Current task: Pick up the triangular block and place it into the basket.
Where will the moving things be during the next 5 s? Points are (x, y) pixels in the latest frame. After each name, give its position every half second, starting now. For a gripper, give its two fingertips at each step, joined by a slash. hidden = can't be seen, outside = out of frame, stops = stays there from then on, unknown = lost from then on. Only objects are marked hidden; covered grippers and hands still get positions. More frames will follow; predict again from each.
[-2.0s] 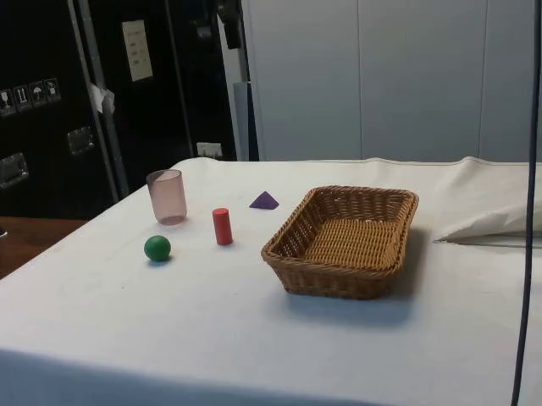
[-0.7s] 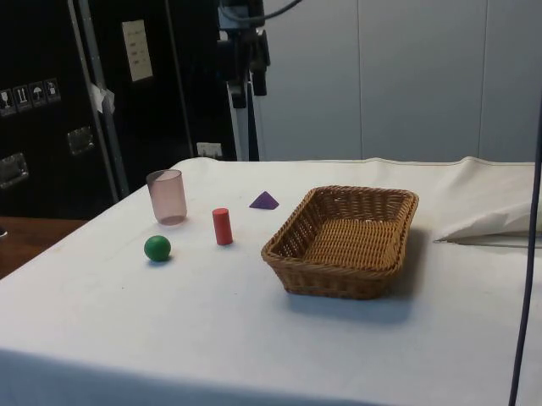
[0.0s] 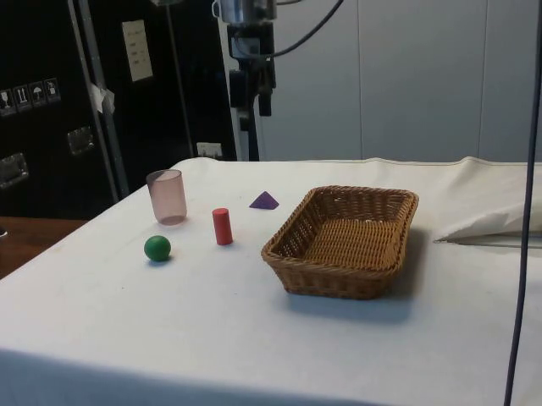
black robot gripper: (246, 129)/(265, 115) (253, 140)/(270, 124) (253, 146)/(269, 129) (253, 154)/(269, 137) (253, 165)/(269, 149) (251, 176)/(266, 159) (252, 186)/(267, 169) (253, 195)/(268, 177) (254, 199)/(269, 181) (257, 201)/(268, 187) (258, 195)/(264, 186)

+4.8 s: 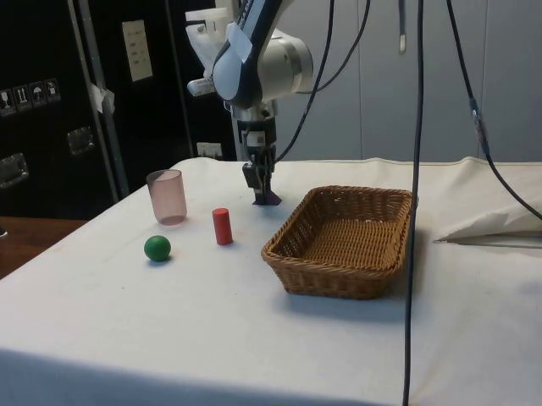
purple triangular block: (267, 198) (259, 181) (256, 161) (263, 144) (274, 129) (291, 119) (307, 132) (321, 150) (336, 176) (346, 211) (347, 227)
black robot gripper: (261, 201)/(267, 193) (253, 184)/(259, 176) (249, 165)/(256, 156) (255, 148)/(262, 140) (268, 132)/(274, 125) (285, 123)/(291, 115) (301, 136)/(307, 128) (315, 154)/(321, 146) (331, 180)/(336, 171) (341, 216)/(345, 206) (339, 238)/(347, 223)

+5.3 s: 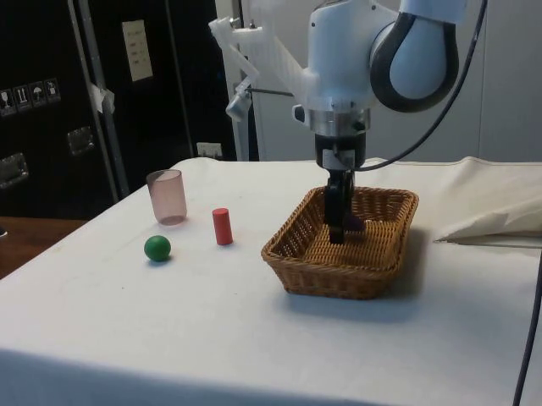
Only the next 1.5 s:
black robot gripper: (336, 243)/(348, 219) (332, 230)/(344, 206) (330, 215)/(342, 193) (329, 210)/(340, 187)

